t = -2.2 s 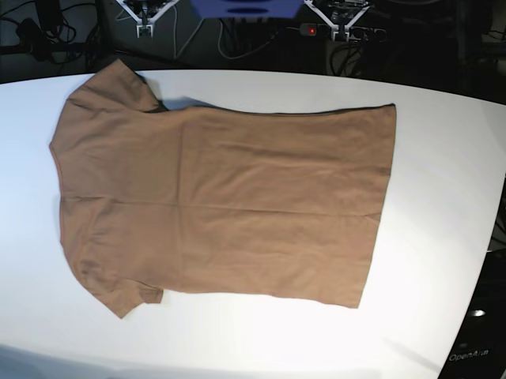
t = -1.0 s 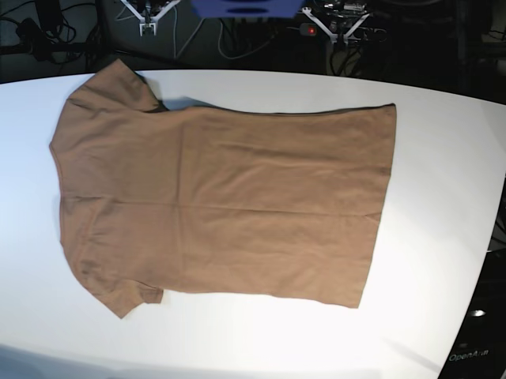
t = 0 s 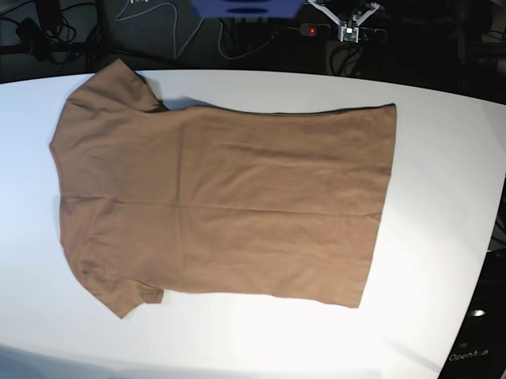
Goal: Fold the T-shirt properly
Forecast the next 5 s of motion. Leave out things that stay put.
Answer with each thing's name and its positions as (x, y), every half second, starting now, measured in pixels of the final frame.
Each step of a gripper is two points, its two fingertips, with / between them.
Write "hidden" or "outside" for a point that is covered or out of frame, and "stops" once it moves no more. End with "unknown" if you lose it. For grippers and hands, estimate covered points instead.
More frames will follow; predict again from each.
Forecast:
robot's left gripper: (335, 26)/(334, 26) (347, 31)/(346, 31) (346, 42)/(345, 42) (370, 52)/(369, 52) (369, 51)/(368, 51) (369, 55)/(368, 55) stops
robot's right gripper: outside outside (101, 5)/(100, 5) (85, 27)/(84, 27) (96, 33)/(95, 33) (102, 33)/(101, 33) (100, 38)/(99, 38) (100, 43)/(99, 43) (97, 48)/(95, 48) (124, 40)/(91, 44) (129, 42)/(88, 48)

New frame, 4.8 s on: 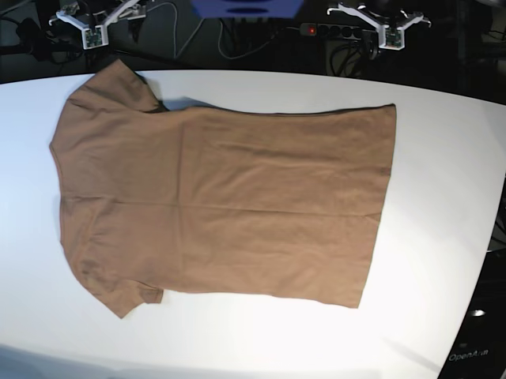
robot's left gripper: (369, 56)/(368, 56) (370, 70)/(369, 70) (379, 71)/(360, 68) (380, 75)/(360, 72) stops
robot's right gripper: (129, 40)/(88, 46) (135, 49)/(93, 55) (134, 49)/(93, 56) (133, 58)/(92, 65) (139, 64)/(99, 67) (124, 70)/(89, 65) (122, 69)/(93, 59) (122, 77)/(95, 65) (129, 71)/(103, 58) (132, 74)/(116, 68) (130, 80)/(113, 74)

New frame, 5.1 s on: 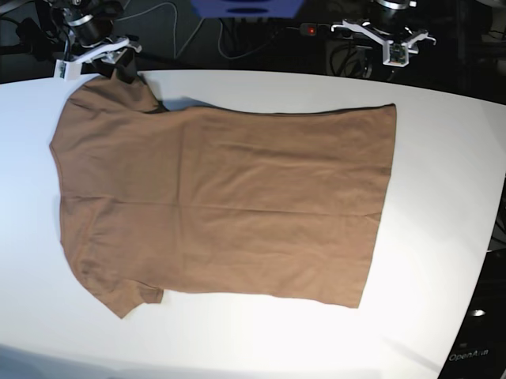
robot's left gripper: (382, 76)/(363, 73) (382, 77)/(363, 73) (382, 77)/(363, 74) (411, 91)/(391, 90) (417, 103)/(398, 104) (417, 114)/(401, 114) (418, 104)/(403, 105) (410, 116)/(395, 116) (390, 119)/(376, 118) (386, 116)/(381, 115) (397, 113)/(396, 113)
robot's right gripper: (130, 81)/(113, 74) (121, 81)/(116, 79) (118, 79)/(117, 79) (116, 79)/(115, 79) (116, 79)/(115, 79) (113, 79)/(112, 79) (112, 79)/(111, 79) (112, 79)/(111, 79) (112, 79)/(111, 79) (112, 79)/(111, 79) (104, 80)/(103, 79)

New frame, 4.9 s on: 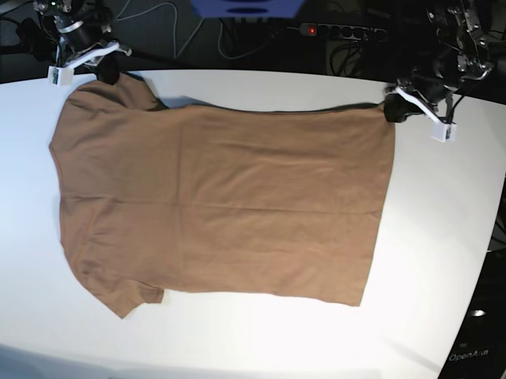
brown T-shirt: (217, 196) (219, 191) (219, 193) (219, 203) (217, 215) (215, 218) (211, 220) (207, 222) stops
robot's left gripper: (391, 114)/(390, 114) (402, 113)/(400, 113) (404, 125)/(403, 124) (407, 151)/(405, 150) (413, 191)/(411, 191) (411, 212)/(409, 212) (414, 214)/(412, 214) (413, 216)/(412, 216) (416, 215)/(414, 214) (417, 212)/(416, 212) (429, 206)/(427, 206)
robot's right gripper: (112, 79)/(111, 79) (76, 94)/(75, 94) (73, 109)/(72, 109) (69, 133)/(68, 133) (69, 170)/(68, 170) (67, 184)/(65, 184) (69, 188)/(68, 188) (80, 200)/(78, 200) (90, 205)/(89, 205) (88, 211)/(87, 211) (97, 217)/(93, 217)

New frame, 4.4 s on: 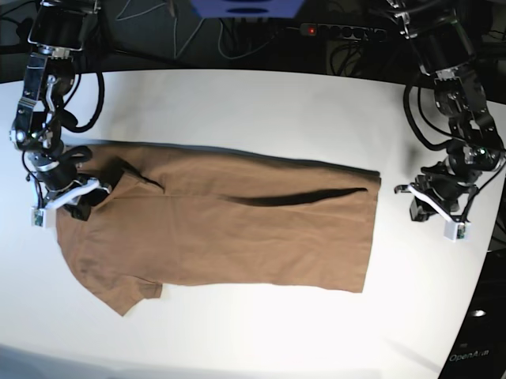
robot's left gripper: (415, 214)/(414, 214) (429, 207)/(428, 207) (429, 207)/(427, 207) (429, 207)/(427, 207) (429, 207)/(427, 207) (429, 207)/(427, 207) (431, 207)/(430, 207) (428, 192)/(427, 192) (375, 202)/(374, 201) (366, 184)/(365, 183) (340, 190)/(338, 189)
robot's right gripper: (87, 216)/(86, 215) (86, 216)/(85, 216) (107, 216)/(101, 216) (105, 213)/(99, 213) (90, 193)/(83, 192) (100, 174)/(93, 173) (136, 186)/(129, 187) (126, 199)/(119, 201) (88, 180)/(81, 181) stops

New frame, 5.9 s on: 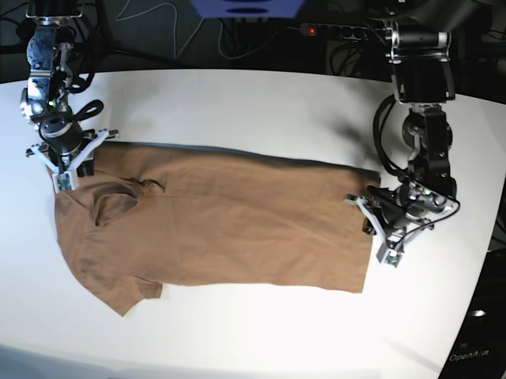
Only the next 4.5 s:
brown T-shirt: (207, 222) (207, 222) (206, 222) (204, 222) (204, 219) (207, 202) (210, 186) (213, 171) (216, 156) (222, 156)
robot's left gripper: (368, 226)/(366, 225) (365, 204)/(364, 204) (355, 203)/(354, 203) (354, 198)/(353, 197) (355, 193)/(354, 192) (364, 169)/(362, 168) (367, 135)/(366, 134) (381, 121)/(380, 120) (386, 121)/(385, 120) (394, 123)/(393, 122)
robot's right gripper: (91, 171)/(84, 172) (90, 176)/(83, 177) (85, 178)/(78, 179) (81, 176)/(81, 176) (79, 170)/(78, 170) (80, 152)/(80, 152) (81, 124)/(81, 124) (80, 113)/(80, 113) (82, 106)/(81, 107) (74, 112)/(73, 112)

